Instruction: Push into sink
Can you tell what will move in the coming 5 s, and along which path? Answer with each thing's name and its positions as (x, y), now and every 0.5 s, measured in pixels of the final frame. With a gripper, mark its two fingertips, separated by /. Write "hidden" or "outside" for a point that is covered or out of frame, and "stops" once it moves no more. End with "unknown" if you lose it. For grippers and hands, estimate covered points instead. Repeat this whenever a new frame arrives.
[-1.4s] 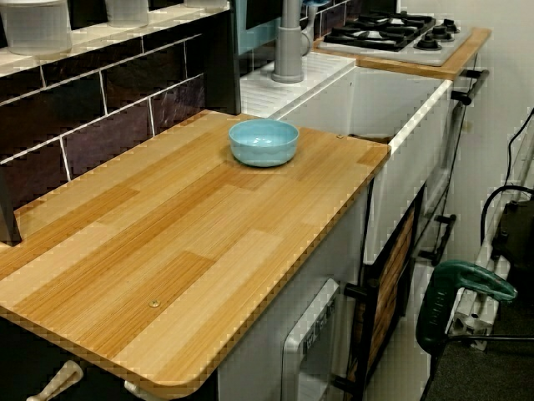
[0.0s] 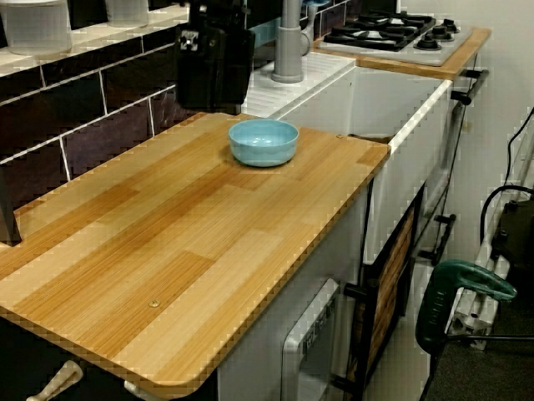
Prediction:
light blue bowl: (264, 143) (264, 143) (264, 143) (264, 143) (264, 143) (264, 143) (272, 137) (281, 132) hidden hidden hidden
black robot gripper: (197, 110)/(228, 104) (179, 122)/(210, 112) (181, 135)/(210, 123) (213, 148)/(237, 136) (219, 150)/(239, 141) (191, 170)/(212, 160) (220, 167)/(240, 158) (268, 152)/(287, 144) (310, 123)/(330, 115) (314, 120)/(335, 113) (318, 117)/(339, 111)

